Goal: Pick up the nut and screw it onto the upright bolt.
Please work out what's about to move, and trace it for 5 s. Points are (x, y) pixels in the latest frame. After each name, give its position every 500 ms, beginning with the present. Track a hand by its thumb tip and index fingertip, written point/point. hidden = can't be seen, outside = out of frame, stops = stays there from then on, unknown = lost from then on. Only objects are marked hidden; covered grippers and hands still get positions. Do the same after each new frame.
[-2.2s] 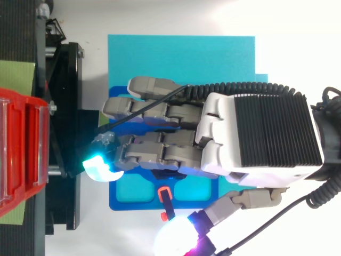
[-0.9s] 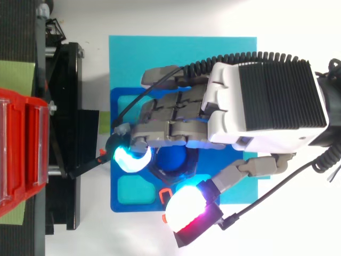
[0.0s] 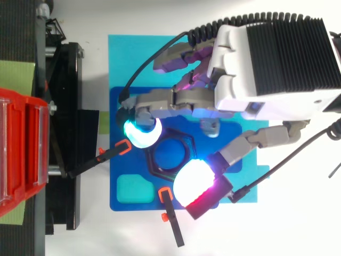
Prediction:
five-fingered robot hand: (188, 185)/(143, 137) (197, 168)/(151, 124) (207, 171)/(144, 109) (217, 173)/(136, 93) (189, 203)/(112, 132) (180, 215)/(120, 157) (183, 209)/(131, 152) (186, 190)/(140, 136) (196, 162)/(172, 119) (208, 137)/(189, 99) (204, 153)/(173, 111)

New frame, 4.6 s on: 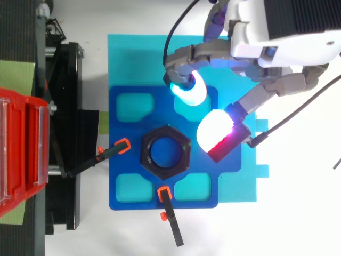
five-fingered robot hand: (210, 132)/(191, 94) (202, 158)/(168, 115) (193, 183)/(144, 135) (186, 203)/(127, 150) (186, 200)/(132, 145) (187, 189)/(140, 135) (209, 154)/(181, 109) (228, 135)/(192, 87) (221, 154)/(154, 96) (191, 197)/(125, 145) (187, 212)/(125, 164)

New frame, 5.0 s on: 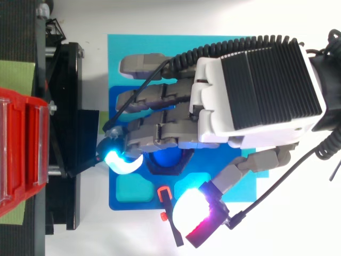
five-fingered robot hand: (187, 212)/(125, 164) (195, 186)/(144, 141) (203, 159)/(163, 119) (216, 132)/(190, 96) (211, 150)/(155, 101) (204, 174)/(140, 121) (197, 195)/(135, 143) (194, 204)/(136, 153) (197, 193)/(145, 145) (195, 192)/(141, 145) (191, 198)/(127, 150)

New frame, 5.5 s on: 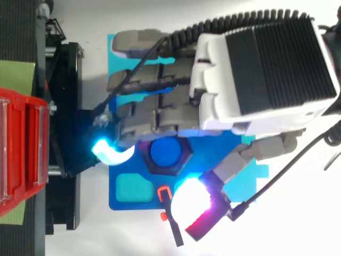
five-fingered robot hand: (186, 204)/(114, 155) (188, 203)/(119, 158) (189, 203)/(124, 160) (190, 198)/(129, 161) (196, 178)/(140, 139) (202, 161)/(157, 121) (216, 145)/(179, 107) (214, 145)/(162, 100) (200, 167)/(133, 126) (194, 182)/(129, 145) (195, 177)/(139, 136)

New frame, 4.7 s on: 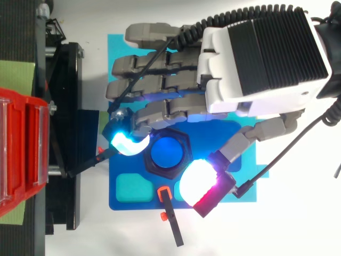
five-fingered robot hand: (193, 184)/(131, 146) (197, 173)/(145, 130) (214, 134)/(184, 98) (217, 123)/(160, 79) (206, 151)/(131, 107) (196, 185)/(120, 146) (197, 198)/(124, 159) (194, 196)/(128, 157) (194, 188)/(134, 148) (200, 155)/(155, 117) (214, 120)/(191, 91)

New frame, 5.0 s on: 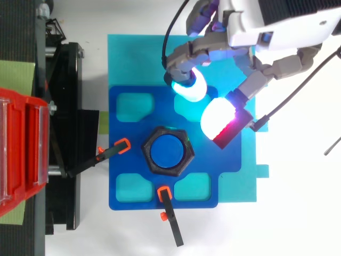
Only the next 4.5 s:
five-fingered robot hand: (214, 120)/(191, 91) (206, 154)/(156, 119) (198, 186)/(127, 146) (194, 199)/(128, 159) (195, 195)/(135, 157) (199, 179)/(143, 141) (209, 148)/(166, 108) (216, 126)/(181, 91) (211, 141)/(159, 104) (204, 157)/(141, 116)

